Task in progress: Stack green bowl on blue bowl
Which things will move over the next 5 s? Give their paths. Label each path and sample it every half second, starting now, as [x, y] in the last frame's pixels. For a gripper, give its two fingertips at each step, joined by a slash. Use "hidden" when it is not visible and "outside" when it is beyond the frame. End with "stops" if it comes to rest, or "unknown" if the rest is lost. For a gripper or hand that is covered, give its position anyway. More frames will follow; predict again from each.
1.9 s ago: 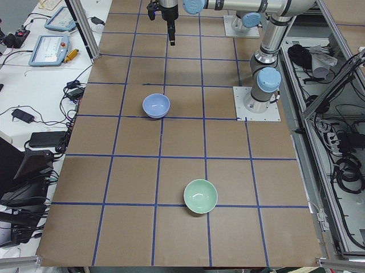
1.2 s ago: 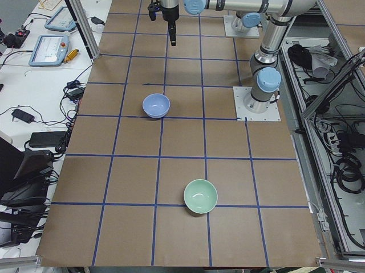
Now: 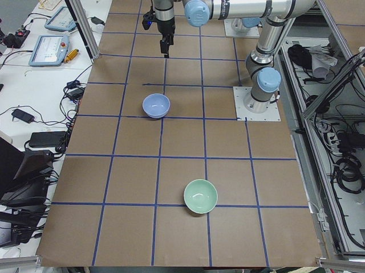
robot's left gripper: [167, 59]/[171, 47] [163, 76]/[171, 64] [162, 92]/[170, 79] [166, 104]/[174, 89] [169, 118]/[180, 103] [174, 133]/[188, 119] [183, 150]/[199, 137] [184, 164]/[202, 156] [183, 174]/[202, 168] [189, 182]/[207, 176] [193, 188]/[211, 183]

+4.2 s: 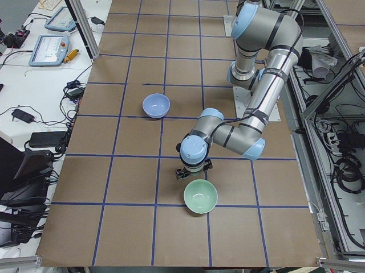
green bowl: [201, 196] [201, 196] [201, 196] [201, 196] [201, 196] [198, 196] [195, 196] [193, 196] [193, 196] [192, 194] [183, 183]
robot's left gripper: [185, 177]/[203, 171] [190, 184]/[208, 179] [194, 188]/[212, 183] [198, 189]/[215, 183] [199, 190]/[216, 184] [198, 193]/[215, 187] [202, 193]/[210, 190] [206, 192]/[207, 191] [206, 192]/[208, 191] [206, 191]/[208, 191] [207, 186]/[208, 186]

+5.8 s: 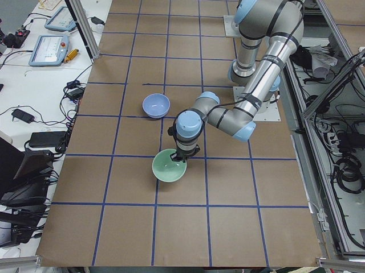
green bowl: [169, 165] [159, 141] [149, 116] [139, 92] [148, 94] [151, 96] [153, 98] [154, 101] [156, 103] stops
robot's left gripper: [184, 161]/[185, 160] [164, 133]/[165, 132] [152, 103]/[153, 102] [150, 86]/[150, 85] [158, 88]/[159, 88] [162, 91]/[163, 90] [162, 92]/[163, 91] [156, 92]/[165, 84] [153, 81]/[160, 69] [160, 62]/[161, 49] [170, 52]/[171, 40]

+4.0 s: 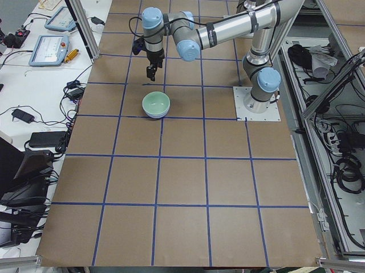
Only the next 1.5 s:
robot's left gripper: [154, 80]/[160, 68] [160, 62]/[162, 49] [170, 52]/[171, 40] [173, 52]/[174, 40]

